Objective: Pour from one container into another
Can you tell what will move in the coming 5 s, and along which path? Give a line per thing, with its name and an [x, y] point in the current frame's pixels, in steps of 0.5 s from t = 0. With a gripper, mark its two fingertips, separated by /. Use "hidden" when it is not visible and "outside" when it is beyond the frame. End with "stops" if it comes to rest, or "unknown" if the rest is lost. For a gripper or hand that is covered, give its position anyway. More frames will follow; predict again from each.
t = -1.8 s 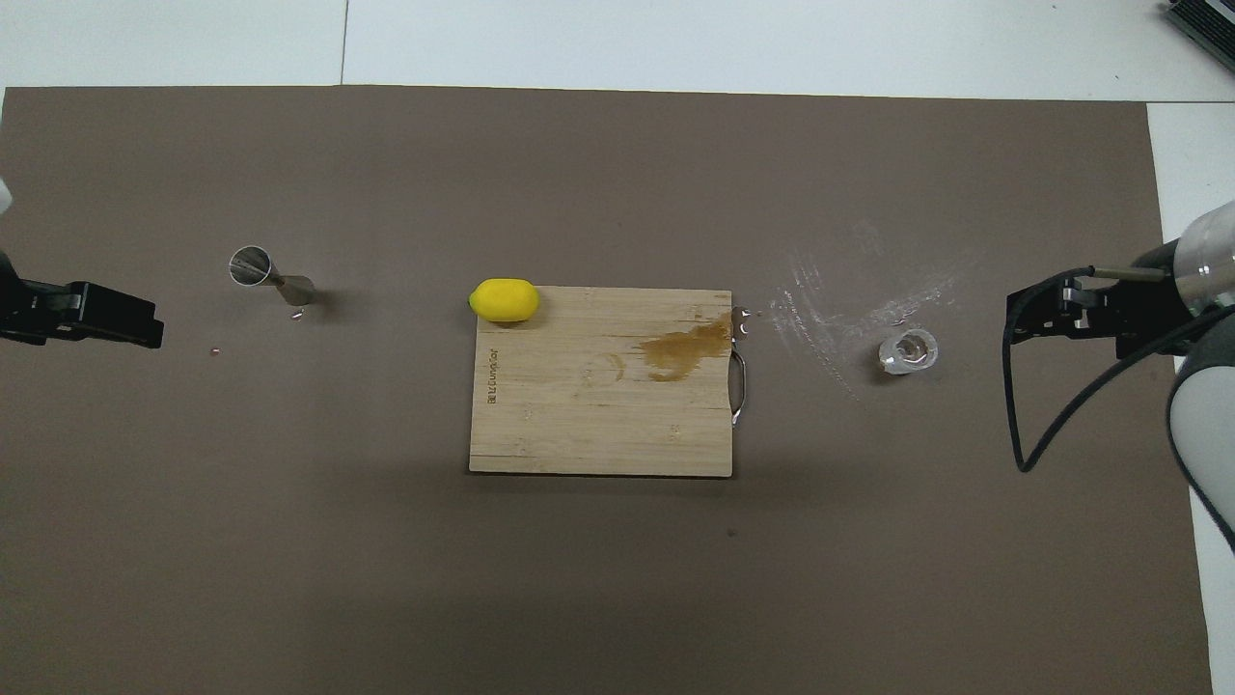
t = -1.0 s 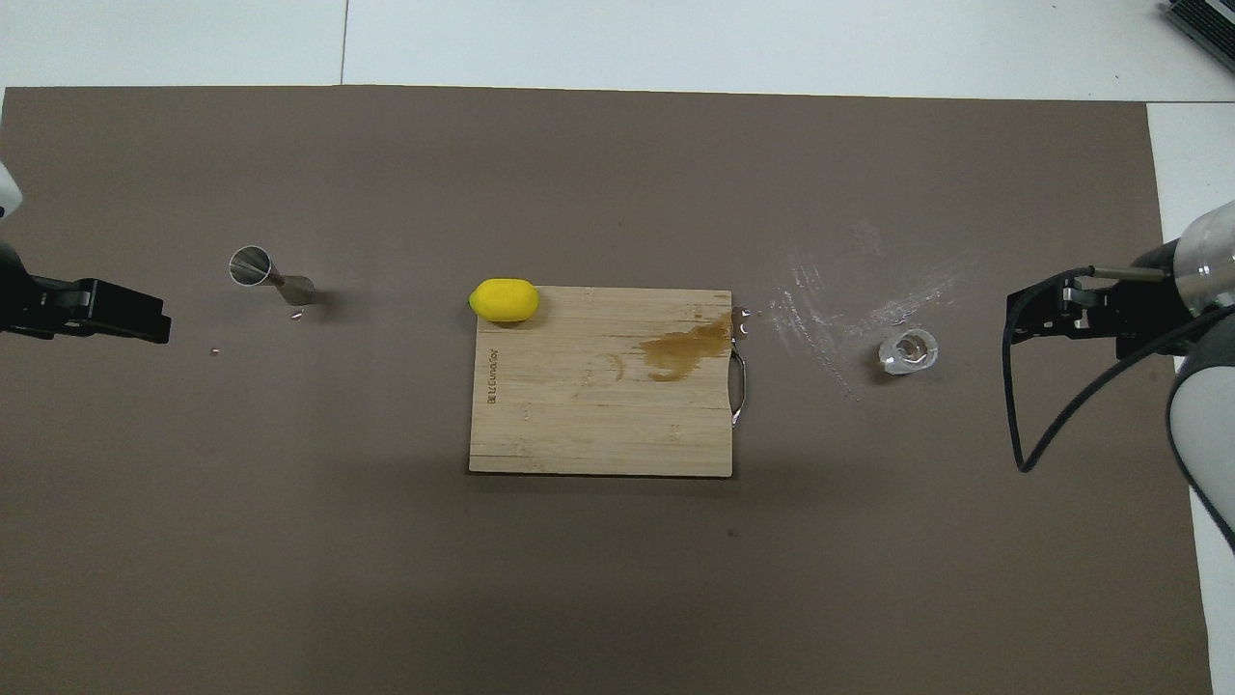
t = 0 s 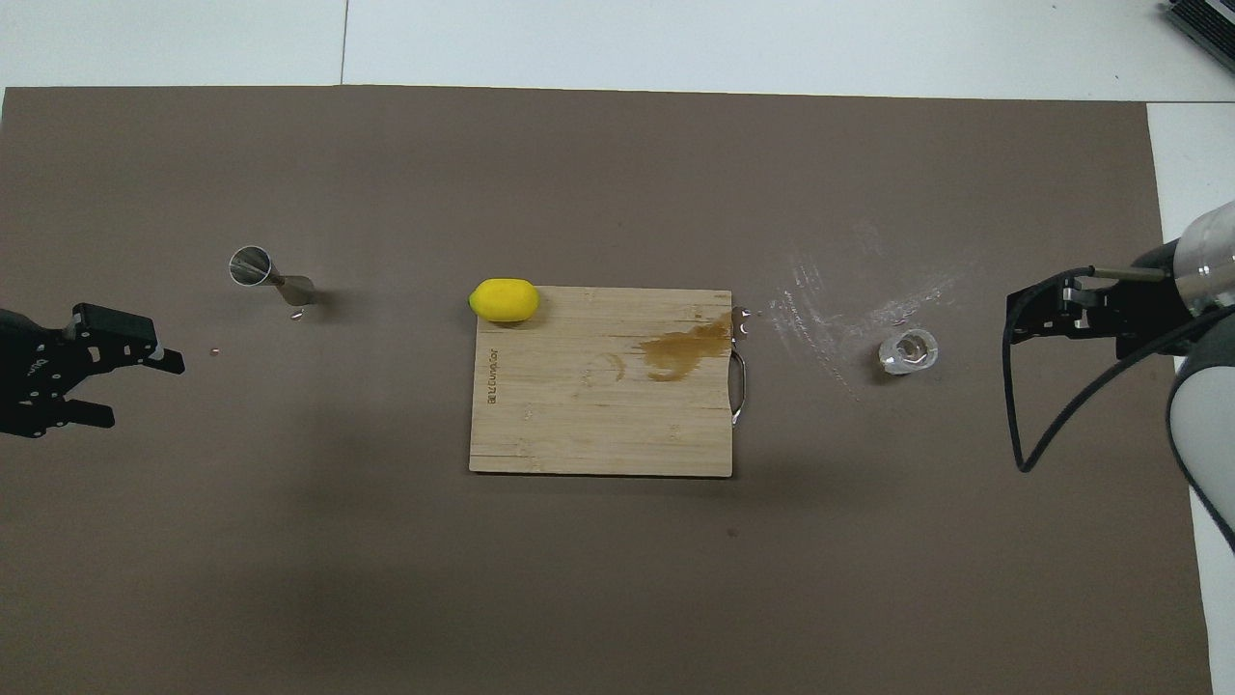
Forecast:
steel jigger: [270, 276] [270, 276] [270, 276] [270, 276] [270, 276] [270, 276] [270, 276] [270, 276] [276, 271] [338, 254] [517, 272]
robot's left gripper: [181, 366]/[115, 417] [191, 300]/[195, 385] [161, 275]/[208, 341] [168, 284]/[224, 325] [210, 280]/[267, 316] [218, 262]/[277, 296] [232, 262]/[288, 296] [232, 254]/[282, 281] [244, 254]/[276, 272] [291, 224]/[321, 248] [508, 234]/[536, 267]
robot's right gripper: [1115, 347]/[1012, 333] [1116, 347]/[1012, 333] [1116, 347]/[1012, 333] [1116, 347]/[1012, 333] [1116, 347]/[1012, 333] [1116, 347]/[1012, 332] [1117, 342]/[1014, 328] [1108, 321]/[1007, 303] [1081, 348]/[990, 303] [1035, 374]/[990, 290] [1020, 372]/[1016, 286]

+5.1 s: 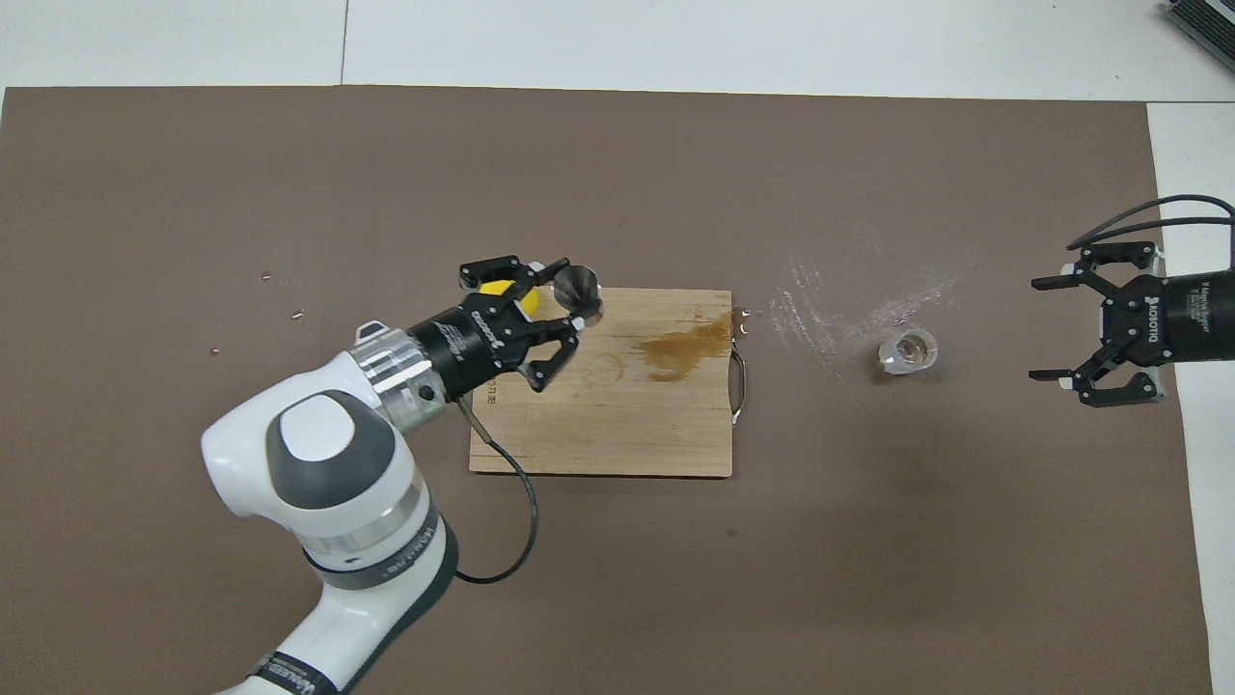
steel jigger: [579, 295] [655, 336] [667, 347] stops
small clear glass: [907, 351] [907, 351] [907, 351] [907, 351] [906, 353] [906, 355] [911, 348] [856, 324] [783, 319] [738, 323] [721, 331]
robot's left gripper: [573, 269]/[599, 304] [657, 319]/[678, 355] [666, 321]/[684, 359] [672, 330]/[689, 368] [661, 321]/[686, 377] [657, 314]/[688, 383] [614, 255]/[648, 334] [462, 174]/[473, 261] [364, 138]/[335, 217] [270, 216]/[191, 259] [190, 323]/[89, 323]
robot's right gripper: [1029, 372]/[1031, 290] [1009, 366]/[1017, 293] [944, 381]/[960, 317] [900, 394]/[917, 334] [883, 389]/[899, 334] [883, 375]/[892, 343] [886, 367]/[896, 335] [823, 342]/[834, 307] [749, 343]/[761, 307] [716, 347]/[728, 310] [702, 357]/[712, 319]

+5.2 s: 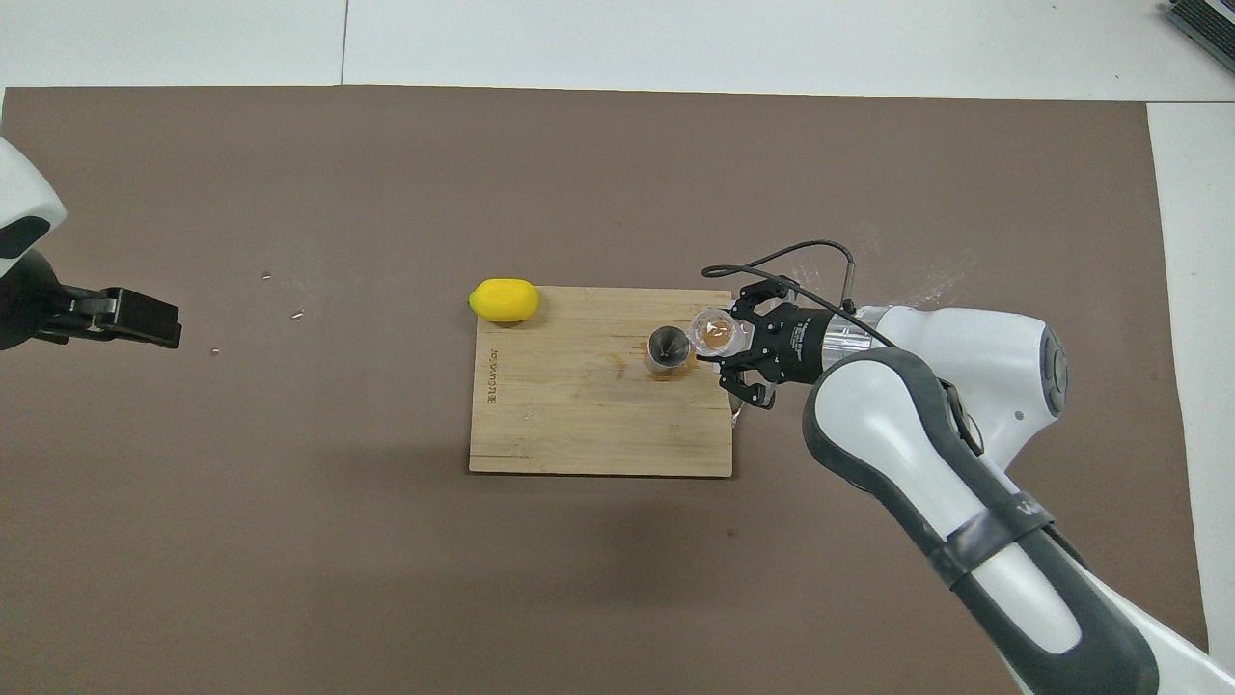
small clear glass: [714, 334] [710, 339] [705, 344] [702, 347] [702, 345] [702, 342] [704, 336] [708, 328] [739, 317] [817, 315] [878, 331]
robot's left gripper: [176, 337]/[72, 334] [145, 337]/[40, 336] [136, 339]/[27, 337] [140, 335]/[30, 332] [158, 338]/[51, 333] stops
robot's right gripper: [703, 357]/[711, 318] [701, 363]/[705, 324] [713, 358]/[713, 318] [708, 361]/[703, 321] [713, 357]/[707, 317] [715, 351]/[707, 312] [721, 348]/[710, 310] [712, 343]/[708, 302] [732, 338]/[734, 297] [811, 336]/[816, 297] [855, 350]/[859, 314]

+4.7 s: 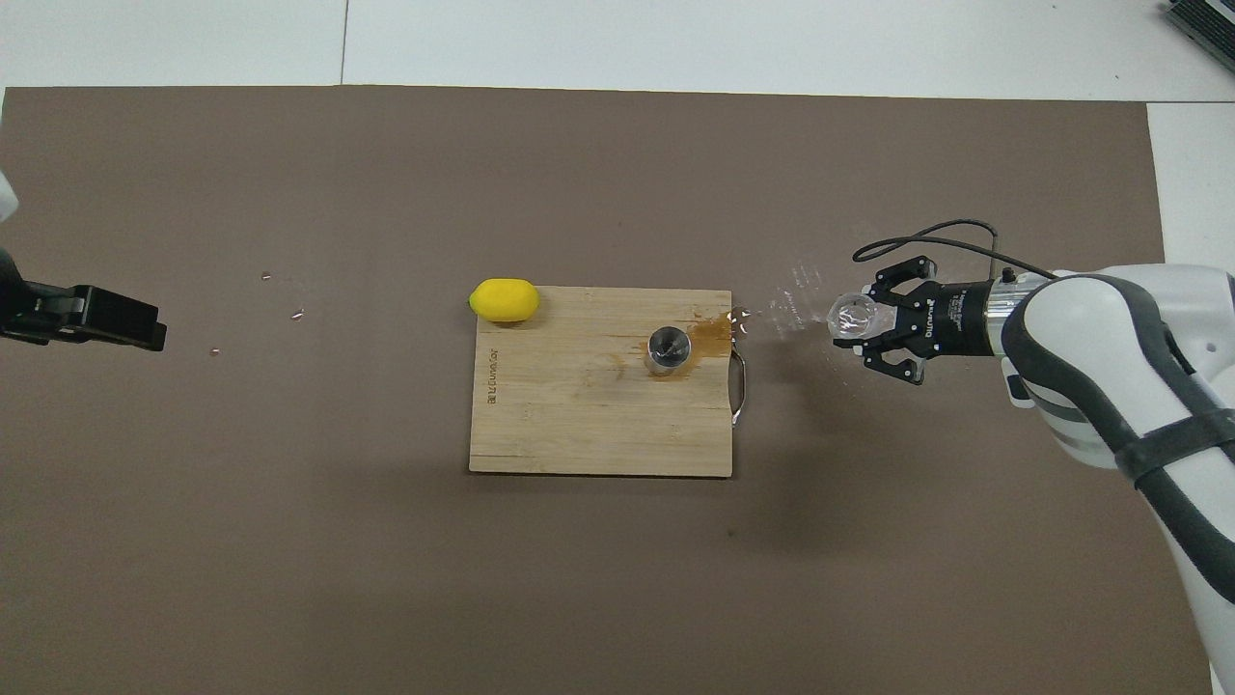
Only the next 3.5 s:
small clear glass: [855, 319] [896, 340] [905, 356] stops
robot's right gripper: [838, 343]/[843, 306] [878, 363]/[880, 327] [893, 380]/[893, 345] [890, 391]/[887, 327] [921, 397]/[911, 330] [938, 405]/[902, 343] [972, 374]/[898, 352] [1099, 316]/[999, 299]

